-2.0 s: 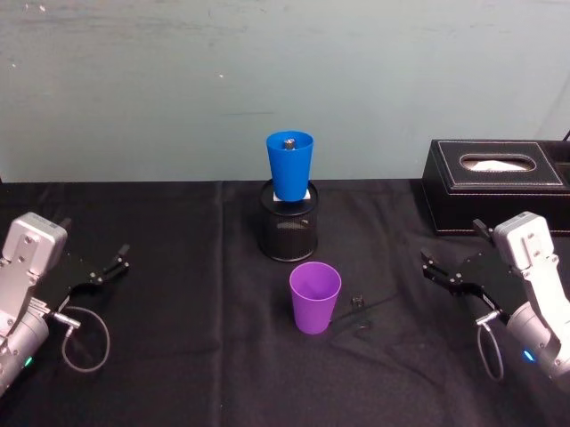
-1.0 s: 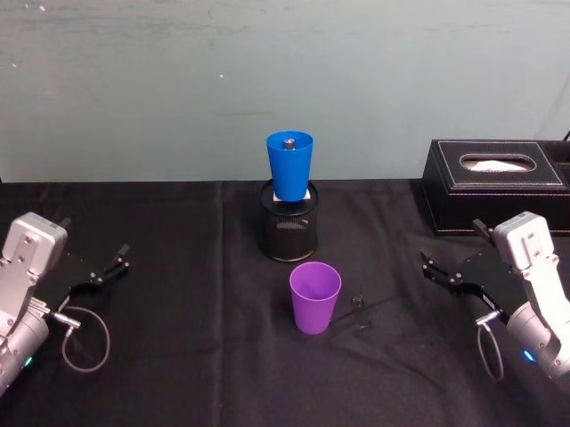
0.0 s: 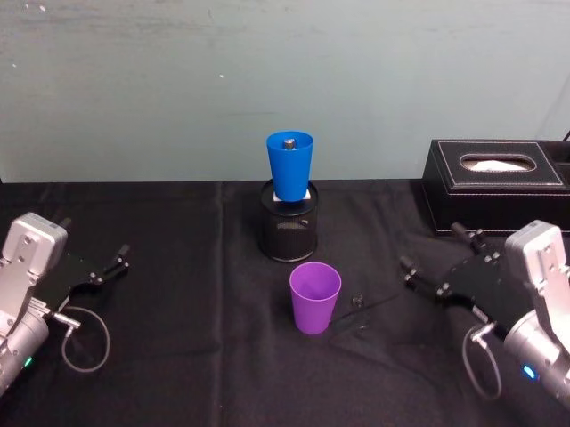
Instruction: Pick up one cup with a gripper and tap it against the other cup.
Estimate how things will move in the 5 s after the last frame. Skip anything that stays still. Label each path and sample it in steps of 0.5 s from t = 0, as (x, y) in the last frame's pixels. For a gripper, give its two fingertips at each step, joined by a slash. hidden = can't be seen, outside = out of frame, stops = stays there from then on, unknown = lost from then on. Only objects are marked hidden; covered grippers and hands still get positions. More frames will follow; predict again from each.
purple plastic cup: (314, 297) (314, 297) (314, 297) (314, 297) (314, 297) (314, 297) (314, 297) (314, 297) (312, 291) (311, 259) (307, 229)
robot's right gripper: (403, 263)/(450, 231) (349, 323)/(390, 286) (322, 326)/(361, 290) (303, 311)/(343, 277) (290, 303)/(329, 270) (286, 299)/(326, 267) (284, 299)/(325, 266) (285, 298)/(323, 267) (289, 294)/(319, 269) (286, 255)/(317, 230) (279, 222)/(313, 196)

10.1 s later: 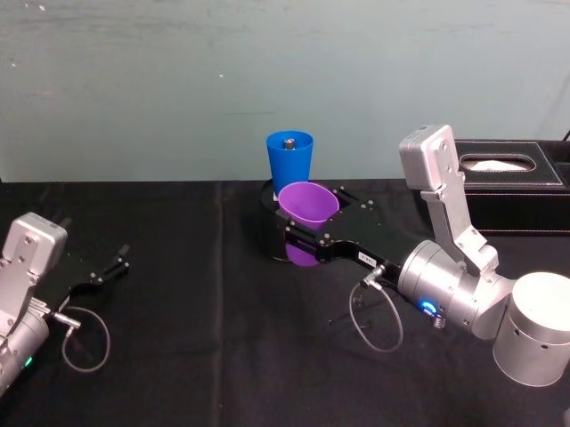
purple plastic cup: (307, 222) (307, 222) (307, 222) (307, 222) (307, 222) (307, 220) (308, 216) (308, 212) (303, 201) (295, 186) (294, 173)
robot's right gripper: (280, 217)/(313, 192) (280, 217)/(313, 192) (280, 217)/(313, 192) (280, 217)/(313, 192) (280, 217)/(313, 192) (280, 217)/(313, 192) (280, 217)/(313, 192) (281, 207)/(315, 183) (276, 193)/(309, 175) (269, 176)/(302, 160) (269, 161)/(303, 145)

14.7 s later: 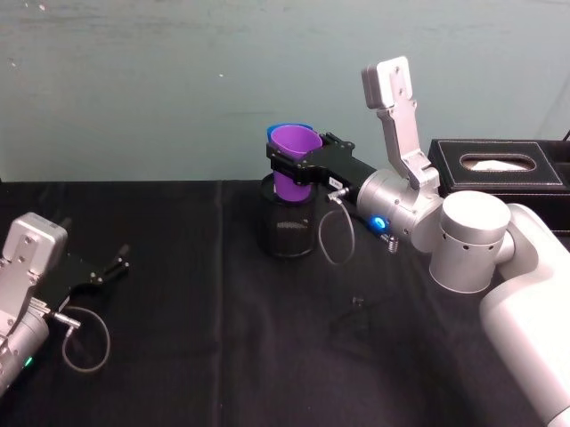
purple plastic cup: (294, 161) (299, 176) (305, 190) (309, 211) (311, 242) (313, 272) (314, 290) stops
robot's right gripper: (270, 150)/(304, 136) (270, 150)/(304, 136) (271, 162)/(304, 147) (288, 212)/(321, 194) (292, 264)/(325, 244) (291, 280)/(323, 260) (290, 283)/(323, 263) (286, 286)/(327, 261) (284, 259)/(331, 232) (350, 210)/(403, 198) (381, 223)/(434, 217)

